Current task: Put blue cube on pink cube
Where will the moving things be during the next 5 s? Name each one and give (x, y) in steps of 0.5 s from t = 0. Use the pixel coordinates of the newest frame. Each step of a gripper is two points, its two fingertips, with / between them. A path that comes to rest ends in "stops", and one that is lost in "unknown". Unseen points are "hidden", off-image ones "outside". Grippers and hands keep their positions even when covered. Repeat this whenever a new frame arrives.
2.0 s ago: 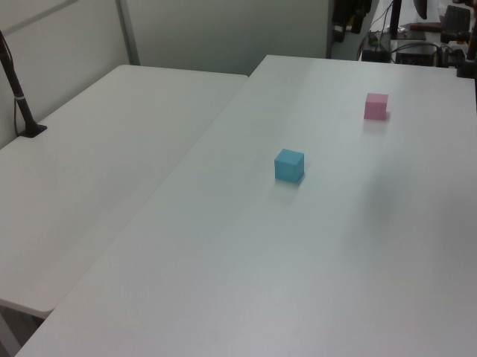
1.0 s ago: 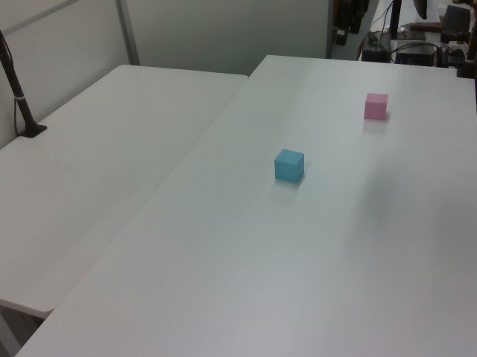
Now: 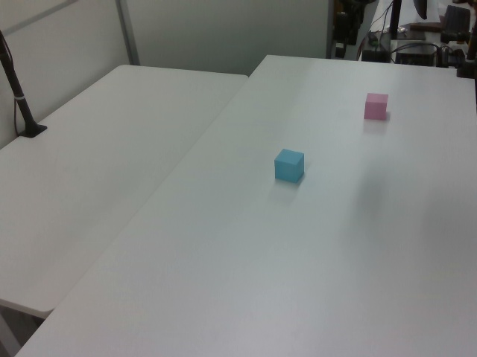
gripper: (351, 45)/(340, 57) (349, 46)/(339, 58) (349, 44)/(339, 56) (349, 44)/(339, 56) (344, 52)/(335, 64) (323, 73)/(314, 87) (304, 110)/(292, 124) (293, 141)/(277, 155) (295, 146)/(279, 161) (297, 153)/(282, 169) (296, 159)/(285, 171)

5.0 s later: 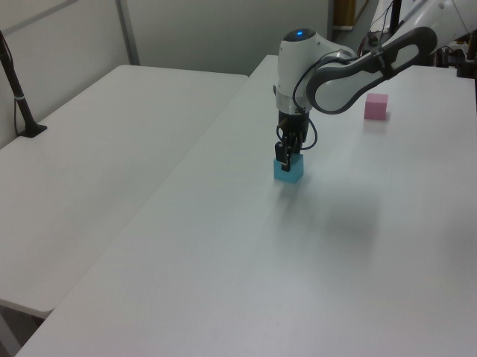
blue cube: (288, 167) (301, 125) (342, 72) (382, 45) (388, 56) (385, 69) (380, 80) (379, 87) stops
gripper: (295, 159)/(285, 171) (305, 122)/(295, 131) (345, 67)/(337, 74) (387, 36)/(384, 42) (398, 46)/(396, 52) (388, 66)/(386, 72) (384, 74)/(383, 81) (382, 81)/(380, 88) (384, 74)/(381, 85) (415, 24)/(407, 29) outside/(397, 0)

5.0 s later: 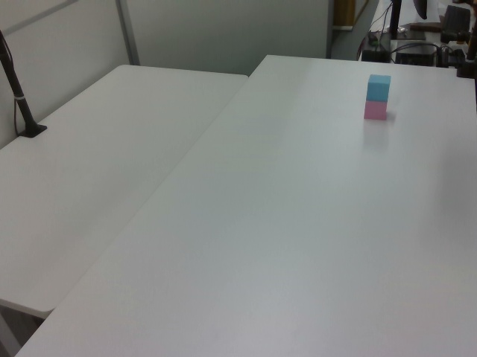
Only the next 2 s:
gripper: outside/(397, 1) (392, 10)/(381, 16) (382, 14)/(370, 21) stops

